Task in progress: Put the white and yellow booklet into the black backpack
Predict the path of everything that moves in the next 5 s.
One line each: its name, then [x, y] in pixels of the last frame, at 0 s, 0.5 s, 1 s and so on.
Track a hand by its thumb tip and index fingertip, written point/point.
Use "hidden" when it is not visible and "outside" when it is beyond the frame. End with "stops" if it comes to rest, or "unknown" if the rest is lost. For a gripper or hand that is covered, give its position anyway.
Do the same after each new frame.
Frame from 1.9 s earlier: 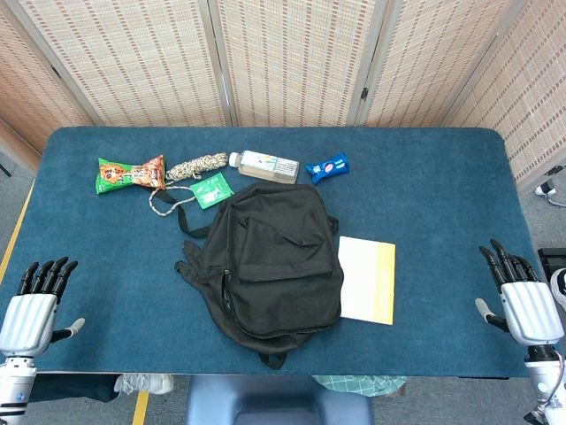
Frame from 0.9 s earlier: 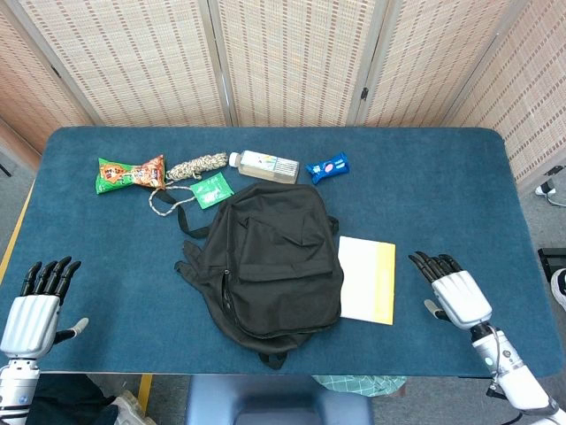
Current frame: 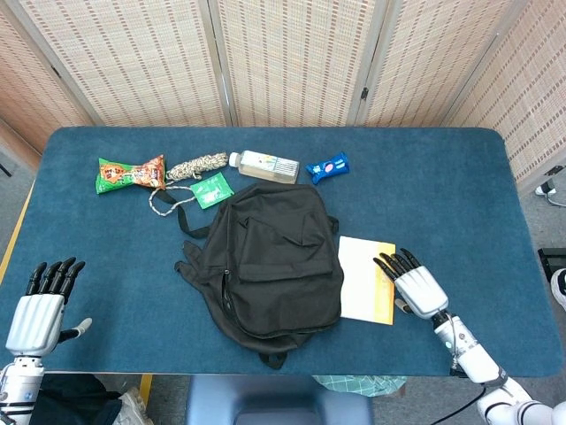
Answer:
white and yellow booklet: [366, 280] [365, 280] [360, 278] [354, 273] [352, 272] [352, 272] [351, 270] [352, 268] [361, 256] [383, 221] [395, 214]
left hand: [91, 320]/[85, 262] [91, 320]/[86, 262] [91, 320]/[86, 263] [93, 320]/[87, 263] [94, 320]/[88, 262] [94, 320]/[88, 263] [94, 320]/[88, 263] [101, 317]/[98, 259] [131, 305]/[140, 251] [187, 307]/[213, 263] [224, 331]/[258, 295]
right hand: [395, 300]/[373, 259] [393, 300]/[370, 259] [385, 297]/[364, 258] [376, 293]/[357, 257] [370, 295]/[349, 260] [358, 296]/[333, 265] [357, 292]/[340, 279] [360, 288]/[352, 284] [378, 276]/[372, 270] [409, 255]/[403, 243] [421, 253]/[413, 237]

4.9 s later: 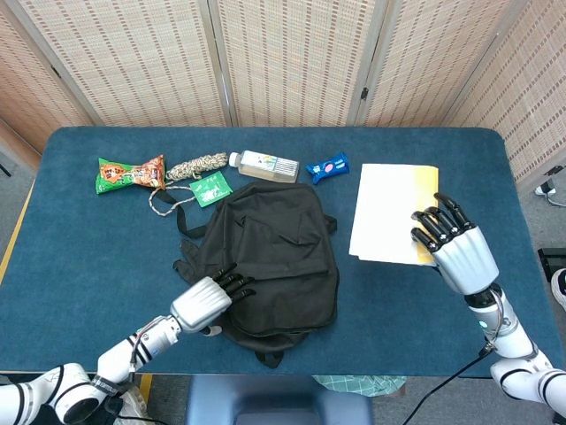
white and yellow booklet: [395, 213] [394, 216] [398, 216] [398, 217] [394, 224] [360, 263] [319, 307] [285, 325] [273, 307] [273, 287] [275, 273]
left hand: [220, 329]/[256, 292] [238, 340]/[270, 305] [256, 341]/[285, 302] [263, 320]/[281, 296] [261, 296]/[272, 280] [247, 254]/[253, 239] [241, 221]/[244, 209] [241, 216]/[243, 204] [238, 216]/[241, 204] stops
right hand: [421, 252]/[413, 237] [419, 253]/[412, 238] [423, 252]/[416, 238] [423, 254]/[417, 240] [422, 262]/[415, 247] [399, 295]/[389, 284] [362, 328]/[351, 321] [316, 338]/[307, 337] [296, 319]/[287, 318] [286, 300]/[277, 295] [284, 292]/[273, 282]

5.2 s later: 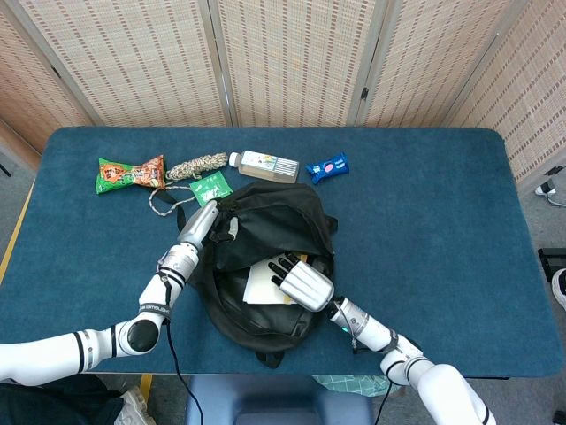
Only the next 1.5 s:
left hand: [235, 219]/[237, 205] [235, 219]/[237, 206] [242, 230]/[241, 212] [228, 239]/[218, 206]
right hand: [283, 290]/[272, 279] [285, 290]/[262, 260] [307, 303]/[284, 276] [369, 300]/[343, 262]

